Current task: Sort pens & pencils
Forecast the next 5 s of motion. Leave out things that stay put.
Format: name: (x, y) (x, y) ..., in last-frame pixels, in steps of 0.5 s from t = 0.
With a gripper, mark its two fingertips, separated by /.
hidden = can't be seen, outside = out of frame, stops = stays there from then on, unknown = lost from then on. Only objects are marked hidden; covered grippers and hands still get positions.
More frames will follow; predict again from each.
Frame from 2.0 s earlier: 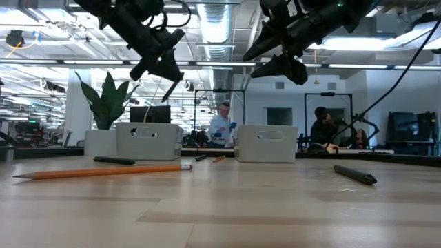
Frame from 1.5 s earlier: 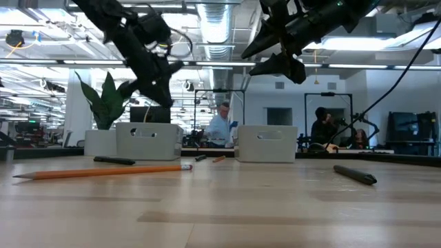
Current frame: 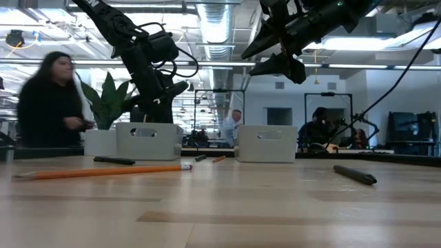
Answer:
black pen: (355, 175) (355, 175) (355, 175) (355, 175) (355, 175) (355, 175) (348, 174) (358, 175) (378, 176) (393, 177) (338, 147)
robot's left gripper: (166, 126)/(172, 125) (173, 103)/(179, 100) (193, 66)/(196, 60) (196, 53)/(199, 46) (195, 47)/(198, 39) (194, 48)/(196, 41) stops
robot's right gripper: (243, 57)/(251, 75) (245, 62)/(254, 79) (285, 90)/(300, 107) (315, 95)/(336, 112) (324, 128)/(352, 139) (333, 161)/(369, 173) (321, 170)/(355, 183) (355, 182)/(374, 187) (404, 189)/(417, 190) (400, 189)/(411, 190) (344, 160)/(353, 161)

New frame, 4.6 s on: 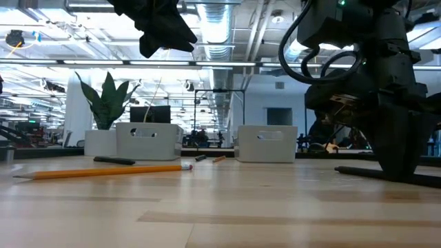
black pen: (392, 177) (325, 140) (265, 104) (233, 74) (208, 50) (213, 56) (213, 58) (203, 41) (200, 25) (198, 12) (198, 11)
robot's left gripper: (194, 49)/(196, 42) (194, 50)/(196, 44) (194, 51)/(197, 45) (195, 50)/(197, 43) (192, 53)/(196, 49) (189, 45)/(193, 39) (177, 27)/(183, 12) (184, 19)/outside (186, 15)/outside (201, 14)/outside (202, 11)/outside
robot's right gripper: (397, 187)/(408, 188) (327, 150)/(335, 152) (257, 98)/(263, 101) (222, 63)/(226, 67) (210, 53)/(214, 57) (214, 59)/(217, 63) (216, 63)/(219, 66) (202, 46)/(205, 51) (201, 20)/(204, 25) (198, 12)/(200, 18) (198, 12)/(200, 18)

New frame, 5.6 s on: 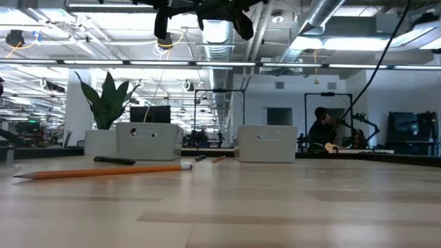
black pen: (198, 11) (198, 11) (198, 11) (198, 10) (178, 49) (160, 74) (154, 89) (158, 119) hidden hidden hidden
robot's left gripper: (204, 5)/(204, 2) (203, 5)/(204, 2) (203, 5)/(204, 2) (203, 5)/(204, 2) (193, 39)/(194, 37) (165, 75)/(167, 74) (161, 85)/(163, 84) (163, 124)/(165, 123) (164, 129)/(167, 128) (161, 129)/(168, 128) (166, 94)/(172, 91)
robot's right gripper: (198, 12)/(200, 18) (198, 12)/(200, 18) (198, 12)/(200, 18) (197, 9)/(202, 22) (213, 37)/(221, 52) (214, 40)/(222, 55) stops

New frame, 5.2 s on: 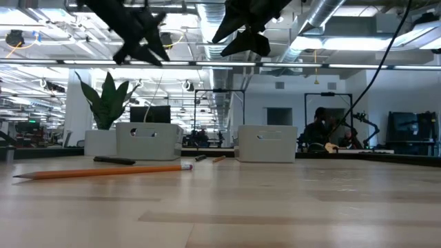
robot's left gripper: (163, 66)/(169, 62) (152, 56)/(157, 49) (151, 58)/(155, 48) (147, 80)/(151, 71) (131, 86)/(139, 68) (125, 110)/(137, 96) (124, 145)/(138, 138) (133, 159)/(148, 155) (121, 168)/(135, 169) (103, 179)/(114, 184) (107, 174)/(115, 177)
robot's right gripper: (215, 41)/(223, 55) (215, 41)/(223, 55) (219, 43)/(228, 58) (237, 45)/(247, 61) (247, 43)/(255, 59) stops

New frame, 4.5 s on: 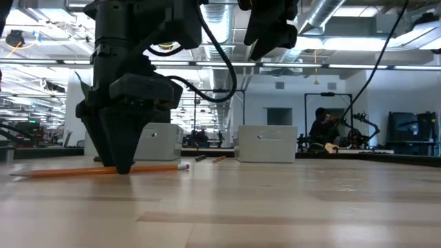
orange pencil: (101, 171) (101, 171) (100, 170) (100, 170) (108, 155) (131, 112) (174, 45) (210, 1) hidden hidden hidden
robot's left gripper: (103, 179)/(114, 184) (107, 174)/(115, 177) (108, 175)/(111, 176) (109, 176)/(110, 176) (116, 164)/(116, 164) (144, 116)/(145, 115) (199, 32)/(200, 30) outside outside outside outside
robot's right gripper: (249, 44)/(255, 59) (249, 44)/(255, 59) (249, 44)/(255, 59) (249, 44)/(256, 59) (254, 47)/(260, 62) (264, 53)/(271, 64) (269, 14)/(277, 24) outside outside outside outside

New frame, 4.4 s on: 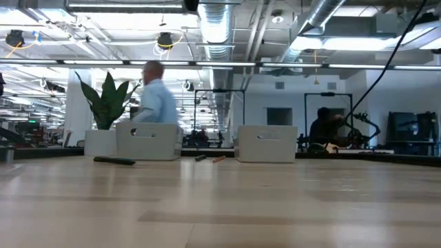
orange pencil: hidden hidden hidden hidden hidden hidden hidden hidden (258, 39) (260, 63) (263, 93)
robot's left gripper: outside outside outside outside outside outside outside outside (193, 24)/(193, 18) (188, 30)/(189, 24) (184, 33)/(184, 28)
robot's right gripper: outside outside outside outside outside outside outside outside (256, 44)/(259, 46) (261, 69)/(263, 71) (261, 115)/(263, 116)

